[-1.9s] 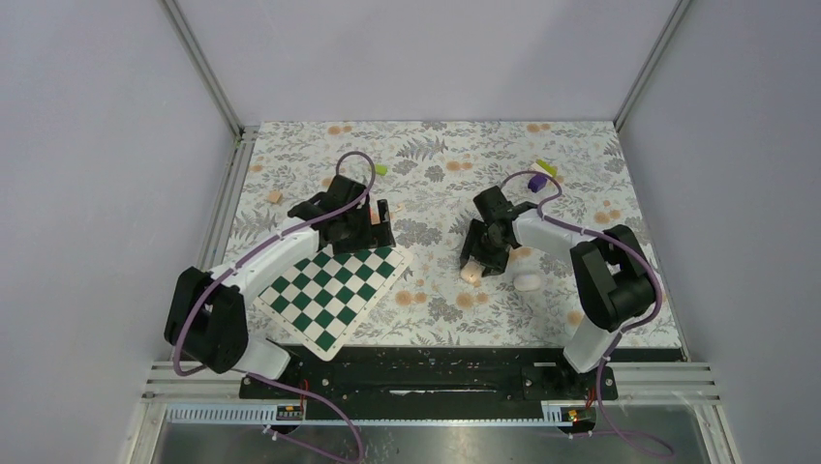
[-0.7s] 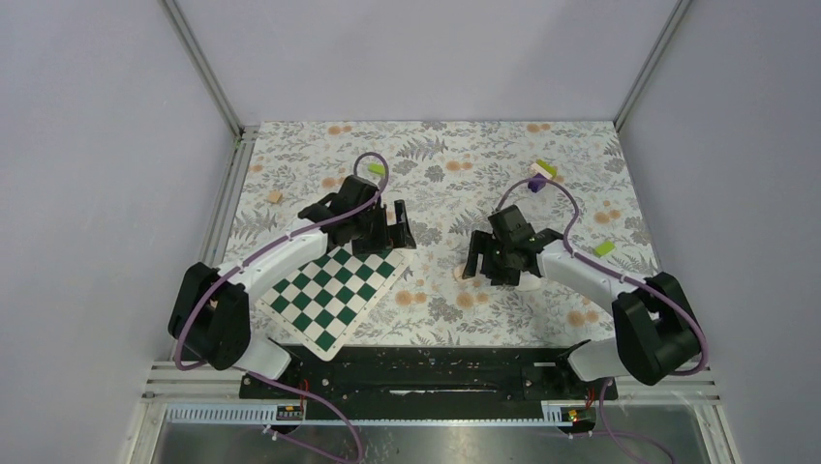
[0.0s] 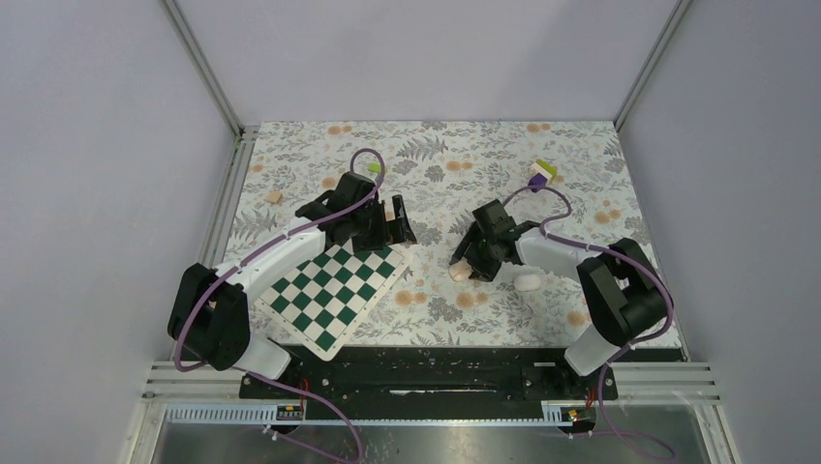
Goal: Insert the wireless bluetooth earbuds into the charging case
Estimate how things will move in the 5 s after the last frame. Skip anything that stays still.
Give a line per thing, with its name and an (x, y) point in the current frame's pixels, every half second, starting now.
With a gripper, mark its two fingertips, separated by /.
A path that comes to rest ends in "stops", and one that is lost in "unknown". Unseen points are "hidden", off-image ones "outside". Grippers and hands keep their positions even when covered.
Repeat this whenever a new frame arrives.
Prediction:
pale pink charging case: (460, 270) (453, 274) (445, 277) (442, 278) (440, 275) (434, 274) (425, 267) (426, 267) (426, 267) (428, 263) (434, 251)
robot's left gripper: (383, 247)/(415, 240) (393, 256)/(421, 248) (420, 273)/(439, 264) (406, 277)/(426, 265) (380, 265)/(402, 253) (384, 277)/(405, 266) (413, 281)/(425, 273) (425, 278)/(428, 275) (428, 277)/(431, 274) (426, 277)/(431, 273) (436, 265)/(439, 262)
robot's right gripper: (452, 262)/(471, 276) (452, 262)/(467, 270) (445, 270)/(456, 278) (440, 273)/(461, 286) (431, 269)/(454, 278) (427, 270)/(444, 275) (415, 261)/(431, 268) (414, 262)/(430, 270) (416, 254)/(446, 266) (459, 280)/(485, 282) (448, 242)/(457, 252)

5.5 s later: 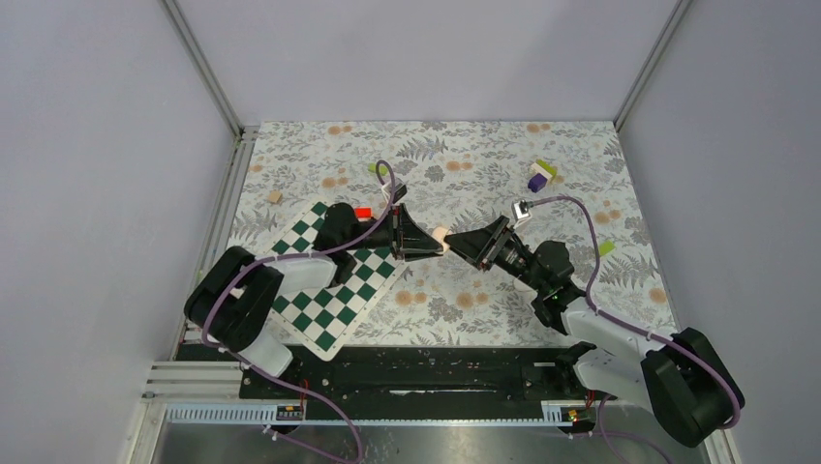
pale pink charging case: (440, 238) (438, 237) (437, 241) (436, 243) (431, 245) (430, 242) (428, 245) (423, 251) (415, 259) (403, 268) (403, 275)
robot's left gripper: (443, 250)/(443, 247) (441, 248)/(440, 245) (437, 254)/(440, 249) (430, 252)/(436, 245) (430, 243)/(431, 236) (428, 241)/(429, 239) (424, 241)/(426, 240) (419, 247)/(422, 245) (413, 257)/(417, 254) (399, 264)/(404, 261) (398, 273)/(404, 268)
robot's right gripper: (445, 236)/(447, 241) (441, 235)/(441, 237) (440, 240)/(441, 243) (439, 242)/(440, 245) (436, 243)/(437, 245) (434, 241)/(435, 244) (434, 242)/(435, 246) (434, 244)/(437, 252) (449, 250)/(460, 248) (438, 293)/(454, 277) (414, 296)/(426, 273)

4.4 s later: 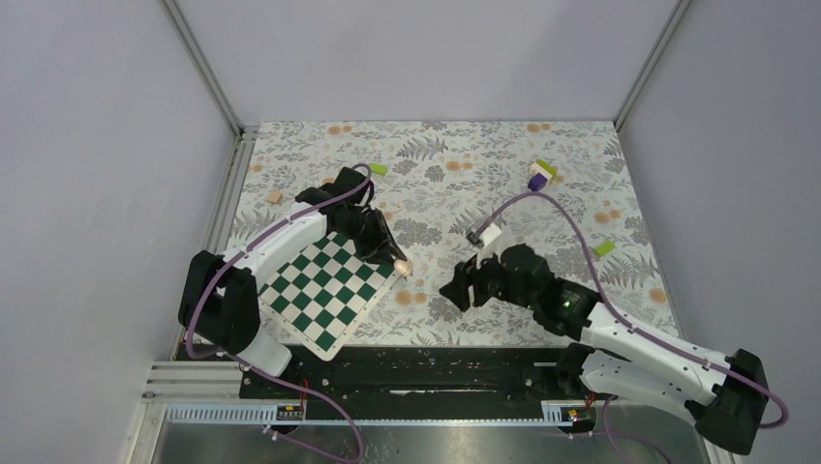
pale pink charging case: (403, 267) (403, 275) (402, 274) (403, 275) (404, 275) (405, 277) (407, 284) (411, 292) stops
robot's left gripper: (399, 264)/(404, 260) (398, 272)/(404, 268) (399, 273)/(405, 269) (403, 271)/(408, 267) (399, 273)/(404, 268) (399, 275)/(404, 270) (400, 284)/(406, 282) (403, 290)/(409, 287) (409, 289)/(415, 286) stops
robot's right gripper: (440, 290)/(456, 276) (414, 296)/(427, 274) (397, 277)/(411, 256) (407, 278)/(421, 258) (421, 282)/(436, 262) (423, 300)/(435, 276) (427, 314)/(436, 288) (421, 311)/(427, 285) (409, 302)/(417, 280) (413, 294)/(423, 275) (421, 297)/(431, 278)

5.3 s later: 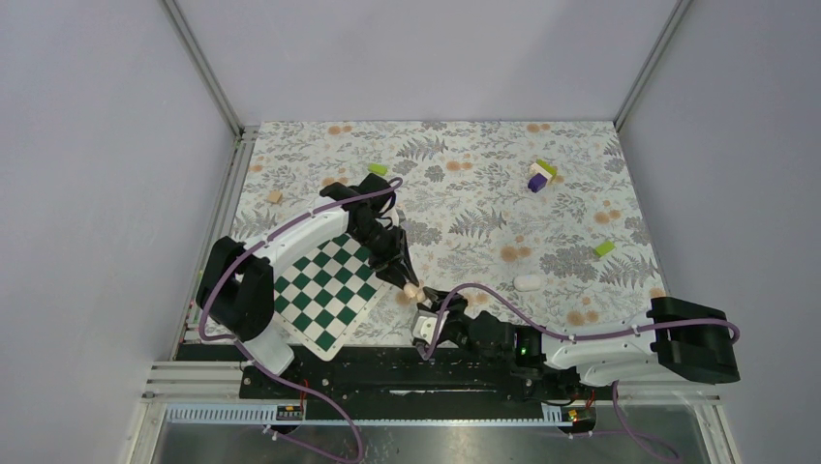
robot's right gripper: (418, 302)/(424, 287) (418, 315)/(425, 289) (408, 306)/(417, 282) (416, 297)/(428, 275) (426, 305)/(438, 282) (435, 324)/(441, 298) (435, 329)/(436, 304) (426, 325)/(427, 302) (421, 323)/(421, 302) (418, 321)/(418, 304) (416, 318)/(417, 305)

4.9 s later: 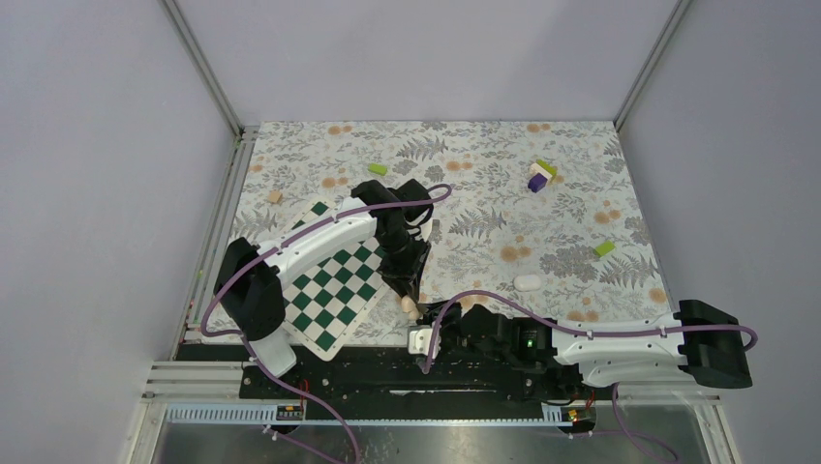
pale pink charging case: (412, 308) (411, 308) (412, 308) (415, 308) (435, 275) (444, 257) (441, 249) (436, 244) stops
robot's left gripper: (409, 299)/(416, 300) (409, 299)/(415, 300) (410, 299)/(417, 300) (404, 295)/(431, 299) (388, 258)/(414, 252) (383, 251)/(404, 243) (397, 242)/(407, 237) (413, 248)/(418, 243) (427, 246)/(429, 241) stops
robot's right gripper: (416, 319)/(417, 304) (416, 316)/(416, 306) (417, 317)/(417, 306) (422, 314)/(423, 304) (437, 289)/(442, 279) (446, 262)/(453, 257) (443, 245)/(446, 245) (438, 235)/(437, 236) (440, 239)/(438, 240) stops

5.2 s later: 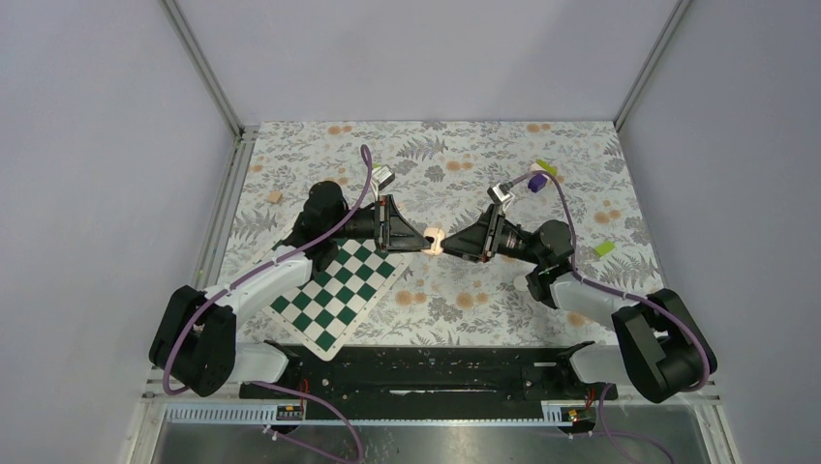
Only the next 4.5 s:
robot's left gripper: (430, 246)/(431, 245) (430, 247)/(431, 245) (430, 246)/(431, 245) (430, 246)/(431, 244) (431, 242)/(431, 240) (431, 241)/(431, 240) (432, 241)/(431, 240) (432, 241)/(431, 240) (428, 252)/(432, 244) (395, 229)/(406, 218)

